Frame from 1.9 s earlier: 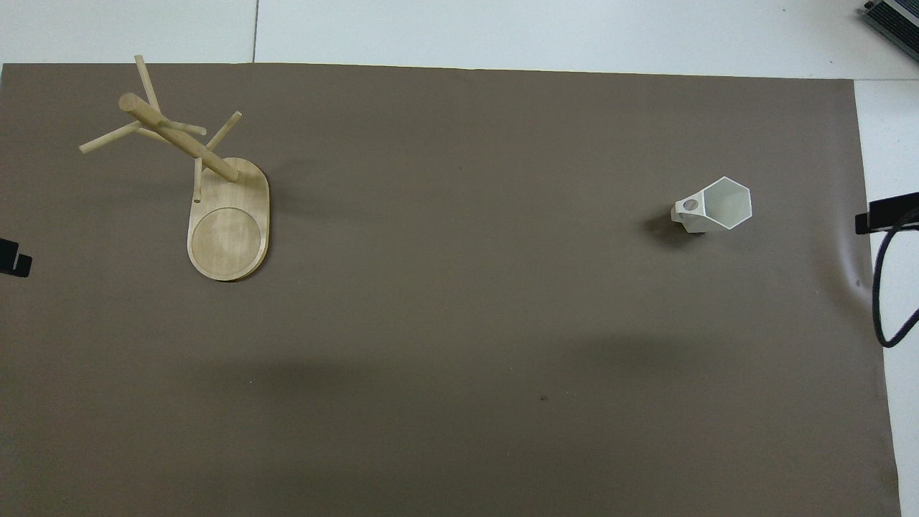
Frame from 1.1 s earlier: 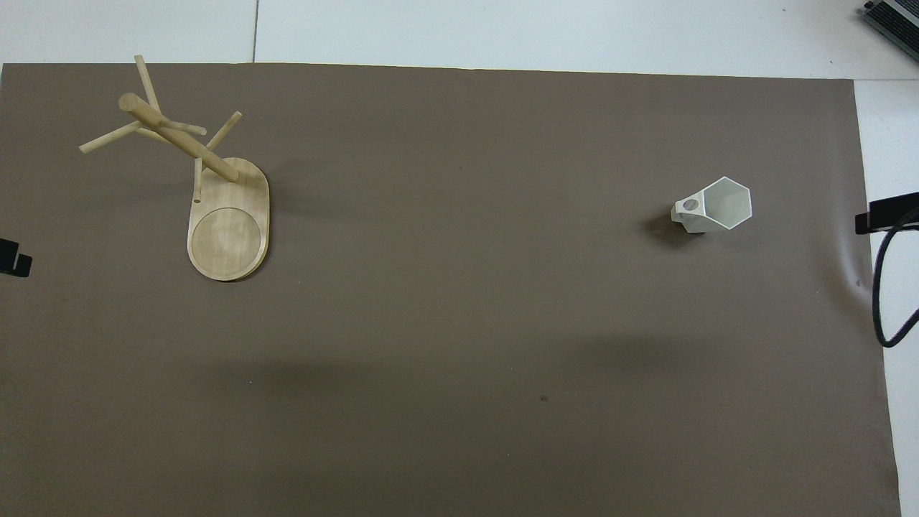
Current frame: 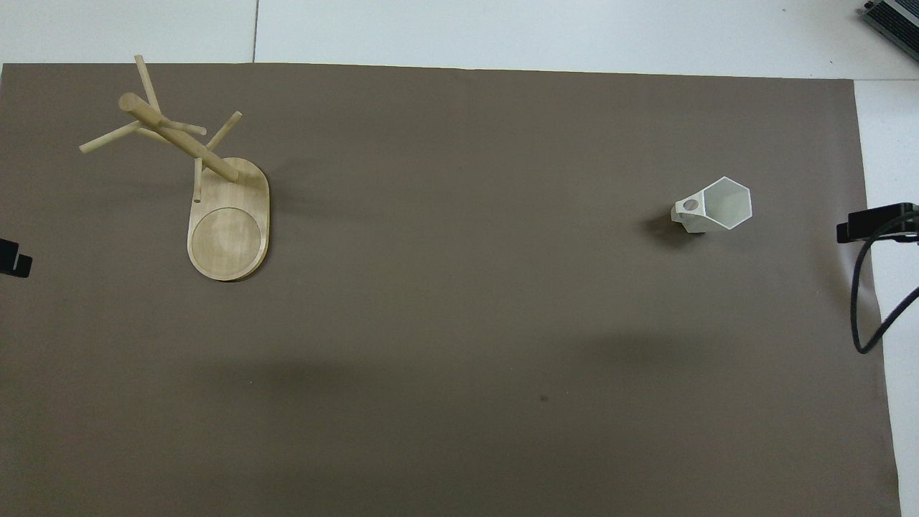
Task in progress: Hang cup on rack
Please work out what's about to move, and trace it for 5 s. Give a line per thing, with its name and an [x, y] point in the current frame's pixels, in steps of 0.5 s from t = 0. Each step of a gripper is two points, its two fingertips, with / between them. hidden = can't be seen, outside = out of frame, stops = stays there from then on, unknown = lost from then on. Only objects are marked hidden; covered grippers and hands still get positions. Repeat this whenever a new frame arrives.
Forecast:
white hexagonal cup: [714, 205] [714, 205] [714, 205] [714, 205] [714, 205] [714, 205] [711, 207] [720, 209] [748, 214] [808, 233] [780, 230]
robot's left gripper: [9, 269]/outside [9, 269]/outside [9, 269]/outside [9, 269]/outside [9, 269]/outside [9, 269]/outside [9, 269]/outside [9, 269]/outside [9, 270]/outside [21, 259]/outside [37, 273]/outside
robot's right gripper: outside/[844, 233] [852, 234]/[787, 233] [797, 210]/[741, 211] [783, 198]/[729, 201] [772, 202]/[720, 203] [757, 203]/[727, 203] [735, 206]/[734, 206] [737, 213]/[735, 213] [786, 208]/[784, 208] [853, 230]/[851, 230] [817, 225]/[815, 225]

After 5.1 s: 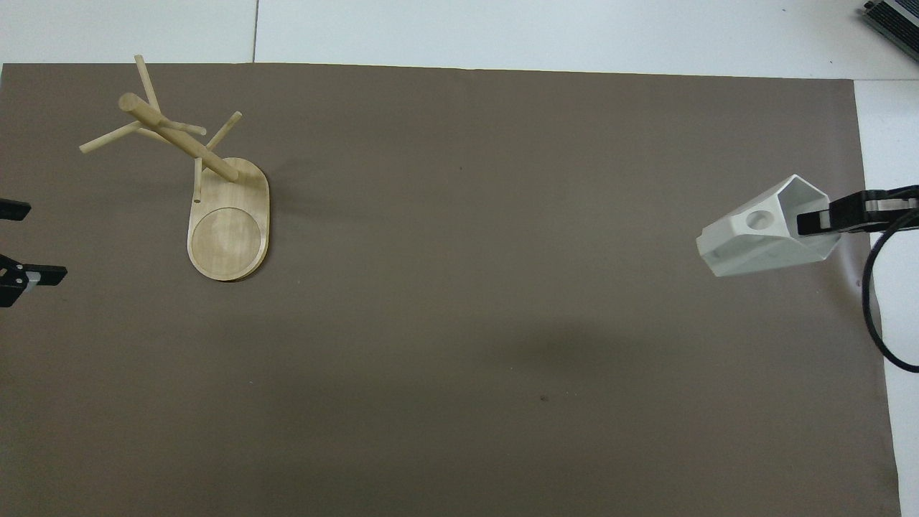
white hexagonal cup: [771, 228] [594, 242] [475, 251] [429, 242] [385, 236] [361, 238] [346, 244] stops
robot's left gripper: [43, 275]/[7, 215] [77, 290]/[62, 215] [130, 310]/[123, 230] [211, 299]/[198, 220] [258, 297]/[244, 220] [314, 291]/[298, 218] [329, 289]/[313, 218] [334, 292]/[321, 228] stops
robot's right gripper: [797, 226]/[795, 226] [611, 242]/[609, 242] [510, 252]/[508, 252] [461, 244]/[459, 243] [426, 245]/[424, 244] [403, 251]/[401, 250] [388, 259]/[386, 258] [387, 259]/[385, 257] [387, 259]/[385, 258] [392, 266]/[373, 256] [407, 272]/[366, 249]

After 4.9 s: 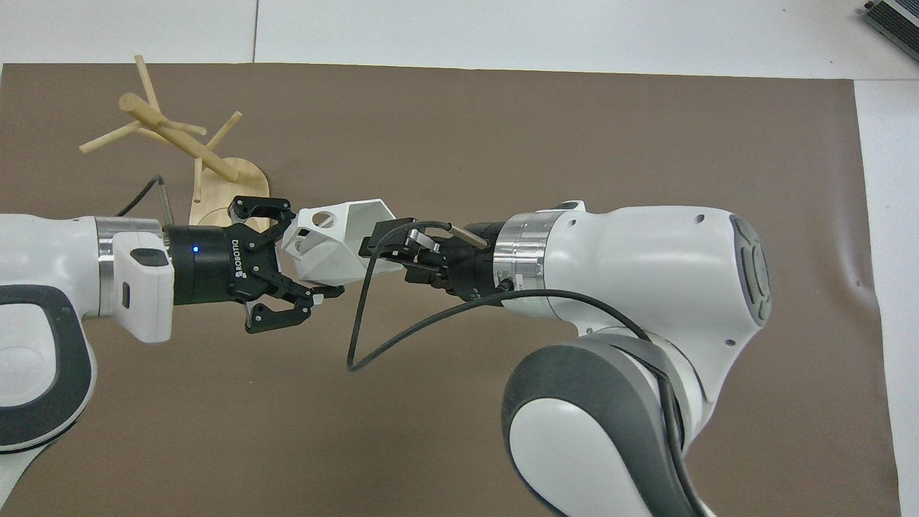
white hexagonal cup: [342, 241] [342, 241] [342, 238] [316, 216] [297, 196] [285, 177] [272, 156] [264, 145] [252, 142] [237, 145] [223, 147]
robot's left gripper: [334, 288]/[322, 234] [334, 288]/[322, 234] [332, 286]/[319, 232] [311, 267]/[294, 216] [295, 244]/[266, 207] [291, 226]/[257, 199] [280, 202]/[241, 179] [277, 190]/[237, 171] [269, 185]/[228, 171] [254, 185]/[213, 174] [245, 188]/[205, 181]
robot's right gripper: [407, 272]/[365, 249] [444, 259]/[387, 235] [496, 227]/[446, 197] [706, 237]/[647, 227] [838, 233]/[777, 222] [910, 229]/[833, 211] [889, 226]/[814, 209] [837, 251]/[766, 238] [812, 269]/[743, 257] stops

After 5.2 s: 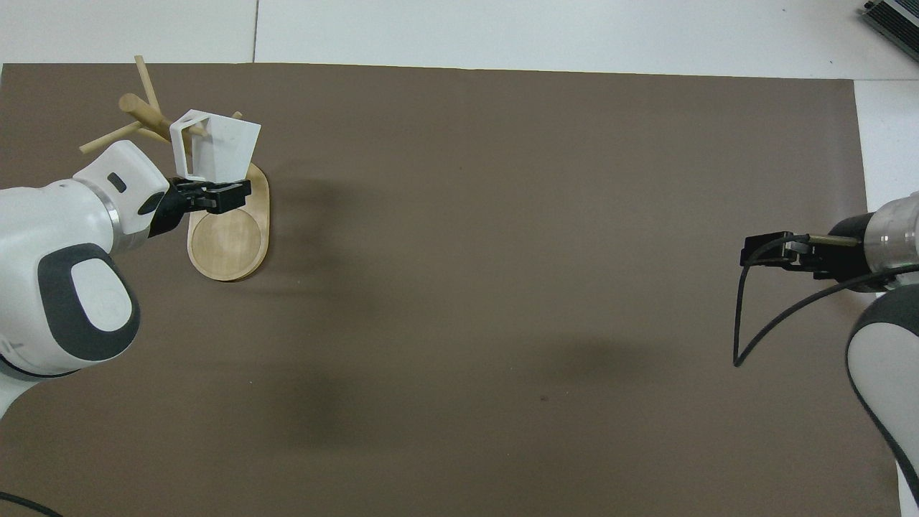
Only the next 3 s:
robot's left gripper: [241, 186]/[201, 182] [230, 182]/[192, 185] [233, 186]/[184, 192] [195, 207]/[135, 199] [146, 246]/[77, 231] [87, 233]/[9, 219] [91, 233]/[14, 219]

